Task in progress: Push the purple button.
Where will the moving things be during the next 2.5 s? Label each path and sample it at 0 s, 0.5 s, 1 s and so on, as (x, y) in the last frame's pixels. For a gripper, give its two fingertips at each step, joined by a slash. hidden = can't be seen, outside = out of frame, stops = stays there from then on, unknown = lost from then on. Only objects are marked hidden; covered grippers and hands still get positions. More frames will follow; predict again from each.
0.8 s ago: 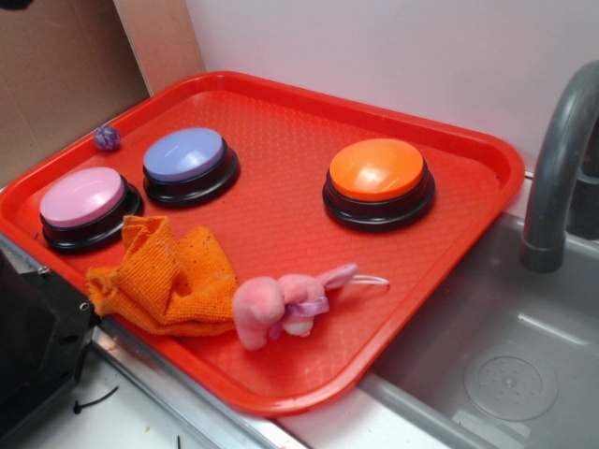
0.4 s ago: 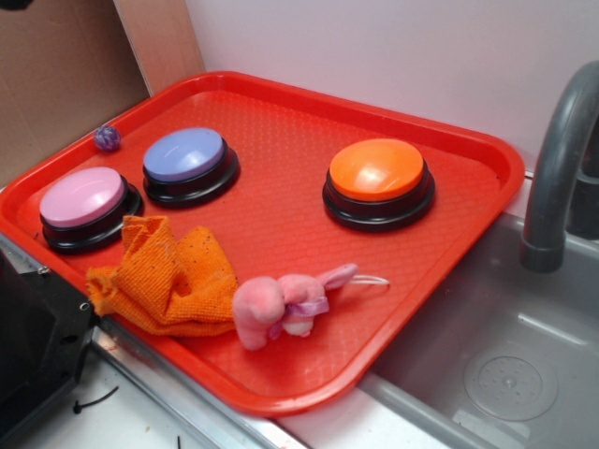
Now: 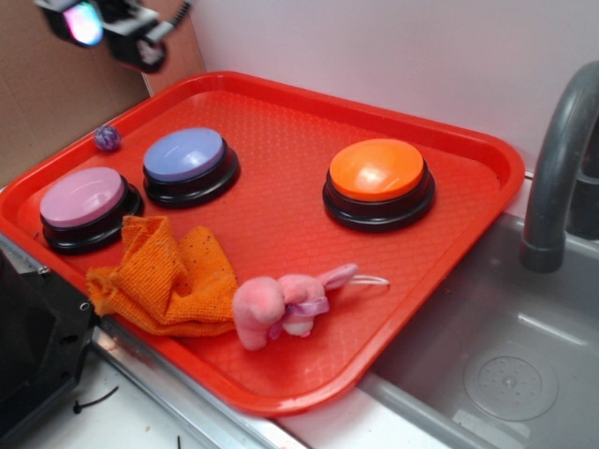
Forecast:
robot's right gripper: (97, 53)/(150, 72) (177, 122)/(216, 148) (180, 134)/(219, 159) (155, 121)/(195, 147) (148, 111)/(188, 136) (146, 99)/(187, 124)

